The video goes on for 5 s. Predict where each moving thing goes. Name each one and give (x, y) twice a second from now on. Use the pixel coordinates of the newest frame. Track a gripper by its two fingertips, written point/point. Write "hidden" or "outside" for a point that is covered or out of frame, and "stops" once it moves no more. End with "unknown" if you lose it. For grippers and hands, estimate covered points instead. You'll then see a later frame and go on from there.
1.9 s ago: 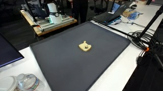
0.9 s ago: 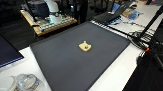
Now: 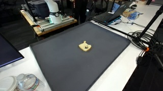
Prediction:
gripper: (87, 15)/(89, 16) (90, 20)/(92, 22) (93, 23)/(96, 25) (95, 27)/(99, 28) (95, 31)/(100, 31) (92, 36)/(98, 34) (88, 41)/(96, 37) (86, 46)/(94, 40) (81, 50)/(89, 43) (75, 50)/(82, 41) (71, 48)/(78, 40)

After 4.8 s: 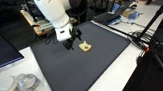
gripper: (73, 49)/(80, 41) (70, 44)/(77, 36) (70, 37)/(76, 29) (70, 29)/(77, 24) (71, 23)/(79, 19) (76, 24)/(85, 21) (78, 35)/(86, 32) (77, 41)/(86, 39) (77, 42)/(86, 40) (76, 46)/(85, 44) (77, 47)/(86, 47)

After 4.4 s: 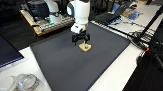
gripper: (76, 45)/(85, 44) (77, 47)/(86, 46) (76, 49)/(85, 48) (78, 49)/(85, 49) (81, 49)/(83, 49) (82, 49)/(83, 49) (82, 49)/(83, 49) (82, 49)/(83, 49) (82, 49)/(83, 49) (80, 49)/(85, 49) (79, 47)/(87, 46)

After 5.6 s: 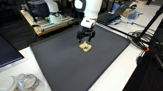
gripper: (80, 43)/(89, 41) (84, 38)/(91, 38) (86, 36)/(92, 36) (88, 36)/(92, 37) (91, 34)/(96, 34) (93, 37)/(100, 36) (92, 42)/(100, 40) (86, 46)/(96, 43) (81, 50)/(92, 46) (77, 55)/(87, 49) (74, 56)/(83, 50)

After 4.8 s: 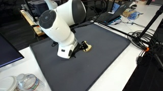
gripper: (75, 57)/(84, 51) (73, 53)/(82, 47) (71, 45)/(79, 39) (71, 37)/(78, 31) (73, 32)/(82, 27) (77, 28)/(86, 26) (82, 23)/(91, 21) (86, 20)/(95, 19) (86, 27)/(95, 26) (82, 35)/(92, 35) (80, 41)/(90, 41)

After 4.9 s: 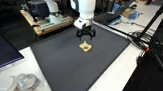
gripper: (81, 40)/(90, 40) (79, 44)/(89, 44) (77, 45)/(86, 46) (77, 45)/(86, 46) (77, 45)/(85, 47) (79, 45)/(85, 47) (80, 46)/(83, 47) (81, 47)/(82, 47) stops

